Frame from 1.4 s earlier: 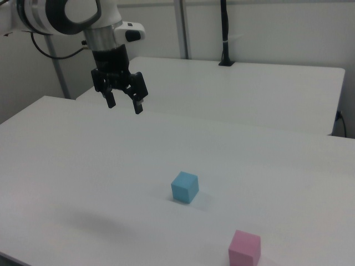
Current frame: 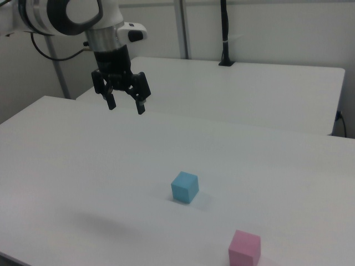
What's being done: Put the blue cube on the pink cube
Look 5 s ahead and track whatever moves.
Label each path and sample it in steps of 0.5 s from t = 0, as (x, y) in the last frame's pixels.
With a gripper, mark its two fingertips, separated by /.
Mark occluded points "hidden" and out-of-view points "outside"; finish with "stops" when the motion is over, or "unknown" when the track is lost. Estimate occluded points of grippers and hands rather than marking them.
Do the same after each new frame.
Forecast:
blue cube: (185, 187) (185, 187) (185, 187) (185, 187) (186, 186) (187, 186) (207, 189) (223, 208) (238, 228) (244, 236) (243, 238)
robot gripper: (113, 108)/(141, 113) (135, 134)/(164, 139) (158, 160)/(187, 165) (165, 168)/(190, 173) (171, 175)/(192, 180) (177, 182)/(194, 188) (196, 185)/(218, 192) (211, 206)/(234, 212) (226, 226)/(251, 231) (221, 217)/(247, 225) (202, 187)/(229, 200)

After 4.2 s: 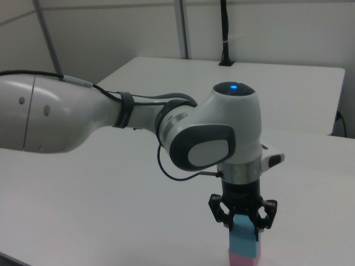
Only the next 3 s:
robot gripper: (232, 234)/(257, 239) (213, 205)/(240, 215) (194, 175)/(222, 190) (170, 144)/(198, 162) (130, 109)/(155, 122) (116, 111)/(144, 118) (116, 112)/(145, 118)

